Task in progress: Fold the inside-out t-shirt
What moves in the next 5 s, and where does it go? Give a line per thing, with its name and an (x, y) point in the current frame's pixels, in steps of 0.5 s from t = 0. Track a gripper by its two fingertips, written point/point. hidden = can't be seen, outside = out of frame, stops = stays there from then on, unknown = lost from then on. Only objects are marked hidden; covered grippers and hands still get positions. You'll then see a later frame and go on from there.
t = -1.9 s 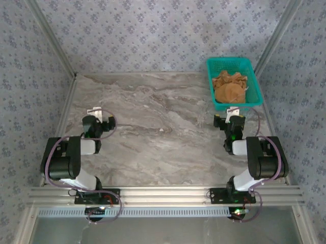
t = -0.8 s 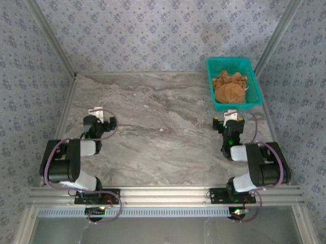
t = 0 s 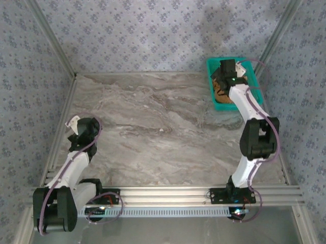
orange t-shirt: (230, 88) (229, 89) (229, 89) (229, 89) (229, 89) (229, 89) (229, 87) (225, 79) (203, 80) (149, 120) (140, 130)
robot's left gripper: (76, 134)/(91, 122) (77, 132)/(92, 120) (77, 132)/(92, 120) (78, 133)/(93, 121) (78, 133)/(92, 120) (78, 133)/(92, 120) (78, 133)/(92, 120) (81, 133)/(95, 121) (82, 132)/(96, 121) (86, 133)/(100, 121) (117, 129)/(132, 124)
robot's right gripper: (219, 76)/(233, 88) (224, 93)/(230, 101) (229, 85)/(229, 85) (230, 70)/(237, 81) (226, 84)/(229, 94) (231, 91)/(231, 91) (228, 81)/(228, 81) (228, 51)/(228, 51) (185, 21)/(185, 21) (156, 67)/(156, 67) (172, 98)/(189, 98)

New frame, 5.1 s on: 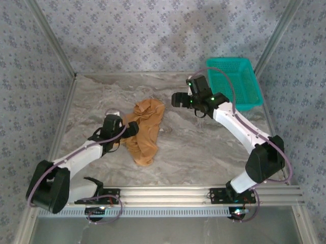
orange t-shirt: (140, 131) (140, 131) (126, 134) (121, 136) (124, 135) (131, 129) (138, 124) (145, 120) (150, 118) (155, 117) (155, 117)
robot's left gripper: (120, 130)/(135, 125) (122, 133)/(127, 132) (104, 137)/(113, 134) (93, 154)/(103, 147) (101, 142)/(102, 141) (100, 143)/(110, 136) (107, 146)/(107, 146) (91, 103)/(91, 103) (109, 98)/(110, 97) (102, 110)/(112, 104) (102, 136)/(111, 130)
robot's right gripper: (175, 100)/(191, 101) (163, 120)/(175, 121) (144, 147)/(156, 145) (141, 150)/(143, 149) (167, 120)/(167, 120) (186, 128)/(186, 128) (187, 122)/(187, 122) (195, 95)/(195, 95) (196, 89)/(196, 89) (190, 92)/(201, 95) (196, 133)/(206, 135)

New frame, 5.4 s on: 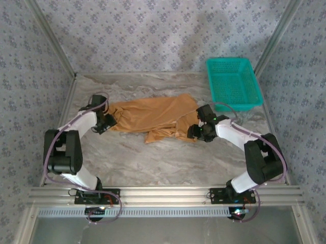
orange t-shirt: (155, 117) (155, 117) (154, 117) (153, 117) (158, 109) (155, 120) (152, 122) (151, 123) (155, 108) (156, 104) (156, 104)
robot's left gripper: (105, 129)/(113, 124) (108, 130)/(113, 126) (106, 119)/(106, 119) (92, 98)/(92, 98) (79, 88)/(79, 88) (92, 96)/(104, 89) (89, 131)/(97, 125) (98, 129)/(101, 127) (96, 123)/(96, 123) (102, 127)/(102, 127) (102, 128)/(102, 128)
robot's right gripper: (190, 136)/(200, 138) (189, 138)/(196, 139) (193, 136)/(193, 136) (207, 91)/(207, 91) (221, 67)/(221, 67) (187, 61)/(196, 65) (174, 116)/(183, 118) (167, 137)/(176, 138) (185, 109)/(185, 109) (168, 122)/(176, 123) (146, 127)/(153, 127)

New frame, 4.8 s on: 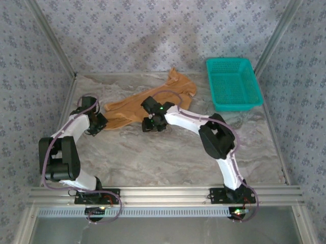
orange t-shirt: (156, 104) (156, 104) (154, 104) (153, 104) (153, 104) (152, 102) (149, 99) (146, 97) (148, 93) (149, 124) (144, 138)
robot's left gripper: (102, 127)/(102, 127) (102, 128)/(102, 128) (98, 122)/(98, 122) (97, 119)/(97, 119) (98, 122)/(98, 122) (97, 121)/(97, 121) (89, 106)/(89, 106) (87, 89)/(87, 89) (56, 72)/(56, 72) (85, 79)/(85, 79) (95, 102)/(103, 97)
robot's right gripper: (147, 129)/(154, 129) (148, 126)/(152, 126) (158, 119)/(158, 119) (146, 124)/(153, 122) (146, 124)/(152, 123) (152, 122)/(152, 122) (192, 88)/(192, 89) (195, 73)/(195, 73) (232, 67)/(232, 67) (197, 62)/(198, 62) (185, 87)/(195, 89)

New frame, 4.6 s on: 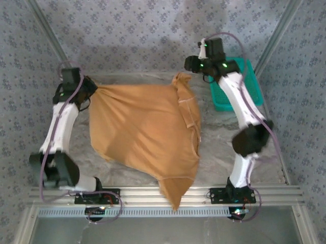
orange t-shirt: (149, 130) (143, 140) (143, 140) (148, 138) (156, 136) (156, 136) (157, 128) (163, 129) (159, 126) (155, 123) (155, 120)
robot's left gripper: (91, 86)/(91, 86) (101, 106)/(108, 100) (111, 120)/(116, 116) (104, 126)/(107, 122) (107, 122)/(112, 118) (121, 119)/(127, 116) (135, 140)/(140, 137) (158, 131)/(163, 128) (142, 120)/(147, 117) (129, 123)/(132, 120) (129, 121)/(134, 118)
robot's right gripper: (187, 64)/(195, 65) (182, 96)/(193, 97) (175, 118)/(185, 115) (191, 114)/(191, 114) (192, 118)/(203, 116) (186, 133)/(196, 134) (162, 99)/(171, 101) (164, 93)/(175, 95) (178, 121)/(188, 122) (177, 106)/(186, 107) (176, 102)/(186, 103)

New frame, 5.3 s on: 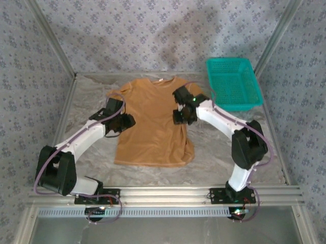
orange t-shirt: (156, 119) (156, 119) (156, 119) (156, 117) (155, 115) (156, 114) (158, 114) (159, 114) (160, 114) (163, 113) (166, 112)
robot's left gripper: (127, 125)/(132, 122) (131, 141)/(136, 138) (132, 136)/(136, 134) (131, 137)/(136, 135) (149, 137)/(157, 139) (160, 139)/(172, 150) (150, 131)/(155, 134) (144, 133)/(154, 138) (164, 130)/(175, 139) (150, 127)/(157, 131) (157, 123)/(157, 123)
robot's right gripper: (177, 121)/(183, 120) (179, 159)/(185, 156) (180, 166)/(186, 164) (183, 163)/(183, 163) (181, 146)/(181, 146) (179, 137)/(179, 137) (194, 127)/(194, 127) (196, 123)/(196, 123) (196, 124)/(196, 124) (207, 121)/(207, 121) (207, 114)/(207, 115)

